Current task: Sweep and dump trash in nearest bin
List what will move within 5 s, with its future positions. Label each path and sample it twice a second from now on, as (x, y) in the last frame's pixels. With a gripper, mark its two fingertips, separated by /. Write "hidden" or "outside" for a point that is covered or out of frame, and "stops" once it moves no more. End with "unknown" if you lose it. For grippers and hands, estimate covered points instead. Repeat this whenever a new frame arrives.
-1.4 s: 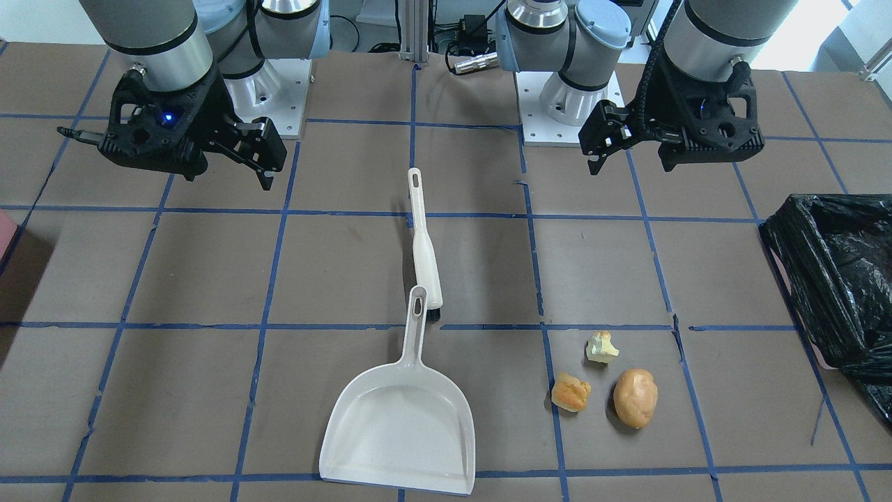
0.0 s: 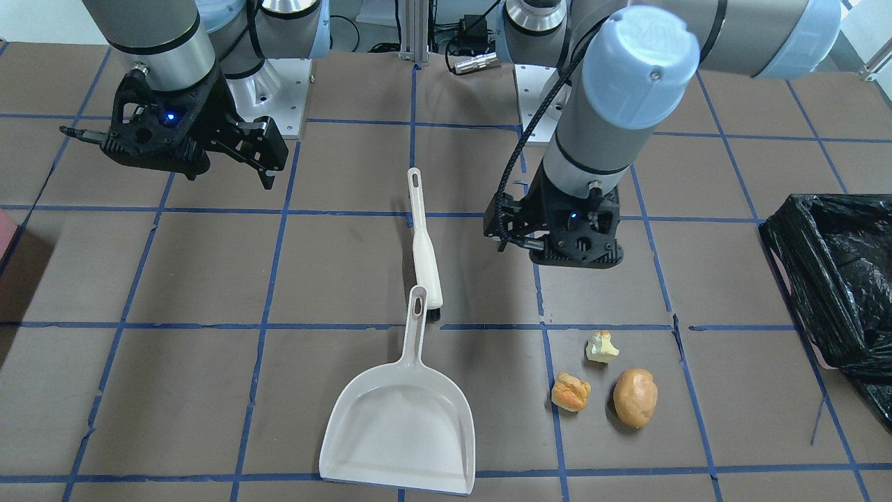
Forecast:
white dustpan: (401, 414) (401, 414) (401, 414) (399, 415) (395, 416) (390, 418) (425, 426) (495, 423) (573, 411) (634, 396) (694, 382)
robot's left gripper: (568, 245)/(505, 242) (499, 294)/(439, 287) (456, 315)/(402, 304) (440, 311)/(390, 301) (435, 314)/(394, 305) (422, 315)/(404, 311) (450, 325)/(430, 320) (546, 327)/(526, 318) (645, 325)/(626, 312) (744, 320)/(728, 304) (802, 317)/(788, 300)
robot's right gripper: (266, 182)/(196, 172) (266, 183)/(195, 173) (266, 183)/(195, 173) (266, 183)/(195, 173) (266, 183)/(195, 173) (266, 183)/(195, 173) (265, 183)/(195, 173) (265, 180)/(194, 170) (256, 180)/(185, 169) (269, 168)/(203, 156) (338, 174)/(279, 171)

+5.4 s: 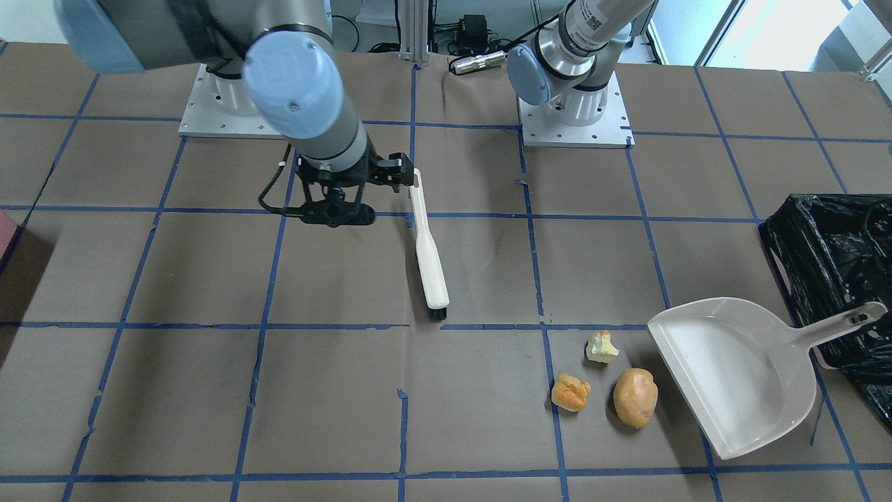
white dustpan: (744, 370) (725, 375) (708, 377) (694, 371) (681, 365) stops
white brush with black bristles: (428, 248) (428, 248) (428, 248) (428, 248) (428, 248) (428, 248) (428, 248) (429, 248) (429, 251) (429, 257) (439, 270)
robot's left gripper: (848, 332)/(835, 314) (835, 360)/(825, 341) (812, 360)/(804, 342) (797, 355)/(789, 337) (784, 350)/(776, 332) stops
robot's right gripper: (394, 186)/(337, 184) (430, 189)/(381, 191) (437, 191)/(393, 196) (434, 191)/(400, 196) (435, 193)/(395, 200) (435, 201)/(397, 207) (430, 200)/(400, 205) (422, 202)/(410, 204) (422, 202)/(409, 205) (433, 207)/(419, 207) (470, 220)/(458, 214)

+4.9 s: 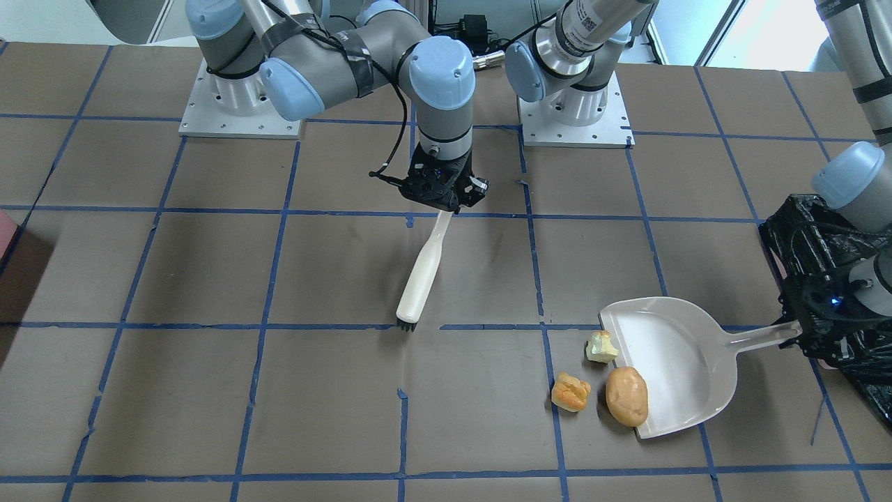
white dustpan: (676, 361) (675, 361) (675, 361) (676, 362) (677, 362) (673, 366) (670, 370) (677, 370) (685, 371) (736, 365) (799, 342)
white brush with black bristles: (429, 261) (464, 293) (505, 322) (547, 328) (588, 334) (613, 337) (620, 334) (554, 306) (488, 277) (438, 257) (409, 245)
brown potato: (626, 396) (626, 396) (627, 396) (644, 397) (661, 397) (676, 400) (690, 402) (699, 402) (708, 402) (769, 391) (832, 379)
orange bread piece: (570, 393) (570, 393) (572, 393) (597, 392) (623, 391) (649, 377) (672, 364) (677, 365) (681, 365) (732, 357) (796, 333)
pale yellow-green food scrap: (601, 347) (601, 347) (601, 347) (609, 346) (617, 345) (634, 341) (650, 338) (653, 338) (655, 339) (699, 334) (756, 314)
robot's left gripper: (780, 345)/(772, 327) (776, 344)/(769, 327) (777, 344)/(769, 327) (778, 345)/(771, 327) (779, 345)/(772, 327) (778, 346)/(770, 328) (767, 348)/(759, 331) (763, 349)/(754, 332) (768, 343)/(759, 326) (795, 325)/(783, 309) (868, 284)/(850, 270)
robot's right gripper: (457, 212)/(444, 208) (503, 251)/(493, 241) (549, 292)/(538, 282) (588, 295)/(576, 287) (581, 279)/(567, 279) (578, 278)/(566, 283) (591, 281)/(578, 287) (558, 255)/(545, 256) (495, 219)/(481, 219) (429, 196)/(416, 195) (417, 196)/(405, 196)

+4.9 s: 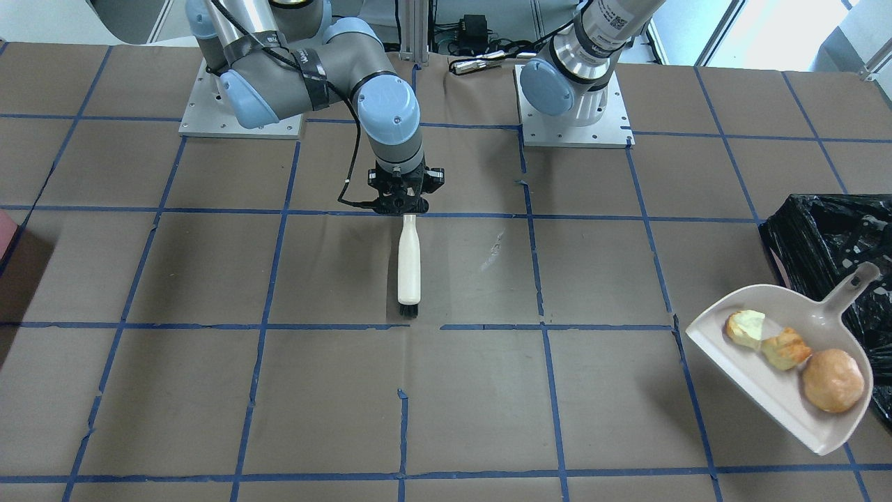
white dustpan: (790, 358) (824, 300) (858, 241) (883, 204) (891, 201) (891, 216) (891, 219) (891, 219) (891, 225) (891, 234) (891, 244)
brown potato: (832, 379) hidden hidden hidden hidden (854, 291) (851, 300) stops
orange bread piece: (786, 349) (825, 292) (863, 235) (882, 206) hidden (886, 236) (850, 248) (829, 257) stops
pale yellow-green food scrap: (746, 328) (785, 276) (825, 225) (858, 194) (872, 196) (865, 219) (866, 223) hidden hidden hidden hidden
robot's left gripper: (845, 298)/(829, 283) outside/(887, 218) outside outside outside outside outside outside outside outside outside
robot's right gripper: (416, 196)/(404, 196) (420, 195)/(407, 195) (433, 196)/(397, 196) (433, 206)/(386, 205) (353, 201)/(292, 201) (270, 177)/(194, 184) (260, 172)/(184, 182) (261, 169)/(185, 179) (266, 170)/(190, 183) stops

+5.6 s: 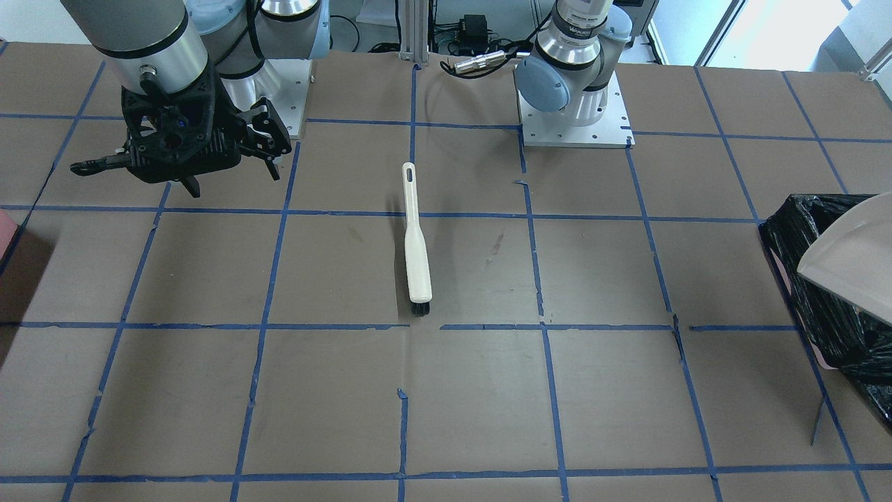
white dustpan: (881, 254) (809, 321) (737, 386) (644, 409) (570, 427) (528, 440) (506, 443) (491, 443) (477, 443) (471, 443) (467, 442)
robot's left gripper: outside outside (810, 278)/(785, 267) (689, 309)/(666, 299) (608, 322)/(587, 314) (558, 326)/(537, 320) (521, 337)/(500, 332) (506, 334)/(486, 330) (500, 332)/(480, 329) stops

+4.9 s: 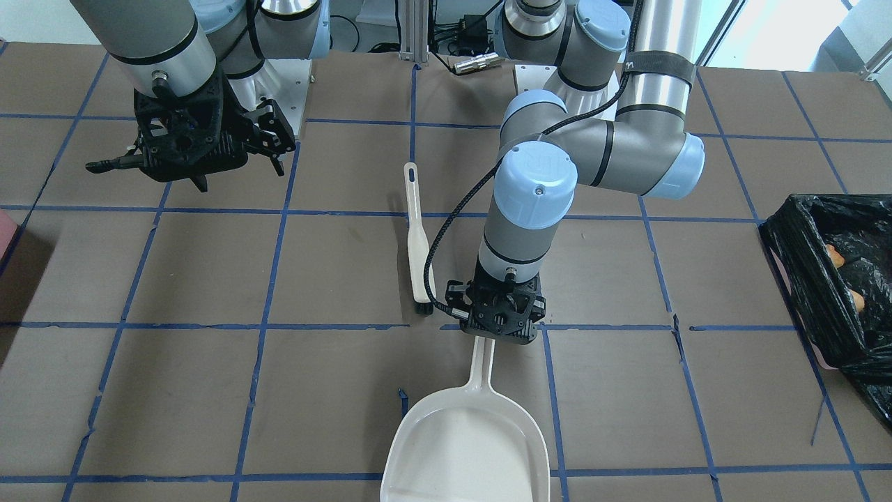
white dustpan: (468, 442) (462, 441) (450, 435) (423, 419) (407, 408) stops
robot's left gripper: (494, 332)/(474, 328) (494, 332)/(474, 328) (474, 326)/(455, 322) (444, 310)/(425, 304) (437, 304)/(418, 301) (449, 307)/(408, 300) (490, 305)/(434, 299) (567, 257)/(508, 256) (628, 185)/(561, 188) (645, 164)/(575, 168) (645, 163)/(576, 167)

